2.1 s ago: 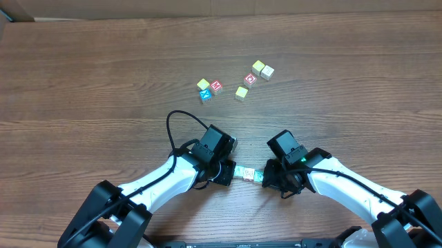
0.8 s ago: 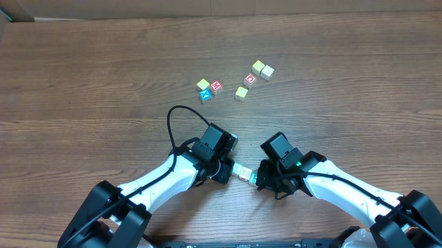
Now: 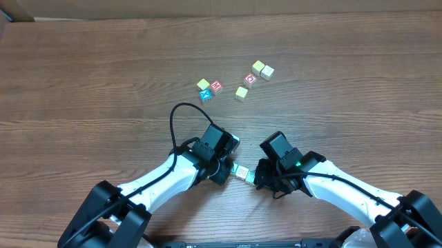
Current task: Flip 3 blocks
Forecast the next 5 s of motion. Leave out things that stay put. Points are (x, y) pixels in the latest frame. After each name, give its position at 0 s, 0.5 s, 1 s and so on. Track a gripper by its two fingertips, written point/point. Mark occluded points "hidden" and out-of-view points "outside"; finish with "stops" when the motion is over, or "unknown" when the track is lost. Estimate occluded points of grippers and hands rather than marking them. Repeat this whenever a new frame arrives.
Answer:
white picture block: (242, 173) (241, 173) (241, 173) (240, 173) (240, 173) (238, 174) (237, 174) (235, 175) stops
green block: (251, 178) (251, 178) (250, 177) (250, 177) (249, 177) (246, 179) (245, 180) (243, 182) (242, 182) stops
robot's right gripper: (259, 181)/(259, 181) (258, 181)/(258, 181) (258, 181)/(258, 181) (257, 180)/(257, 180) (257, 180)/(257, 180) (253, 182)/(253, 183) (253, 182)/(253, 182) (250, 186)/(250, 186) (249, 185)/(249, 185) (249, 185)/(249, 185) (247, 189)/(247, 189)

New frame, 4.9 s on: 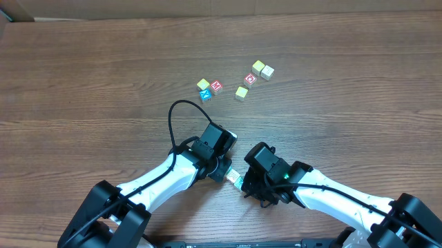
green V letter block: (227, 169) (227, 168) (227, 168) (230, 166) (231, 165) (232, 163) stops

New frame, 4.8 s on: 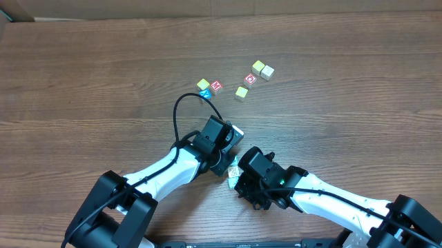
robot's left gripper: (224, 156)/(224, 156) (215, 151)/(215, 151) (200, 148)/(200, 148) (184, 117)/(184, 117) (112, 197)/(112, 197) (76, 235)/(76, 235) (30, 245)/(76, 229) stops
robot's right gripper: (241, 191)/(241, 191) (242, 193)/(242, 193) (255, 192)/(255, 192) (267, 174)/(270, 174) (275, 173)/(293, 165) (268, 179)/(304, 162) (268, 179)/(304, 163) (268, 179)/(304, 163) (268, 179)/(304, 163) (268, 179)/(304, 162) (298, 110)/(340, 100)

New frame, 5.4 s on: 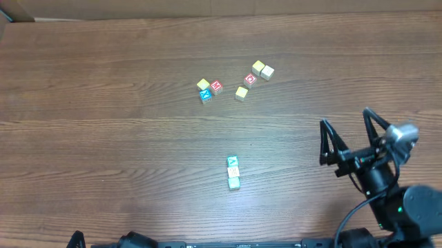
robot's left gripper: (29, 246)/(75, 229) (29, 246)/(75, 229) (29, 246)/(75, 229) (29, 247)/(75, 229) (29, 246)/(75, 229) (29, 247)/(75, 229) (28, 245)/(74, 228) (47, 189)/(72, 161) (93, 148)/(111, 131) (113, 142)/(150, 137) (123, 143)/(160, 142)
robot's right gripper: (323, 122)/(363, 112) (319, 140)/(355, 128) (309, 145)/(343, 135) stops

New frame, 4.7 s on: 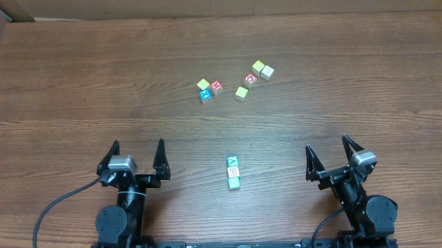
robot's left gripper: (120, 142)/(158, 140) (124, 142)/(162, 143) (131, 143)/(168, 149) stops

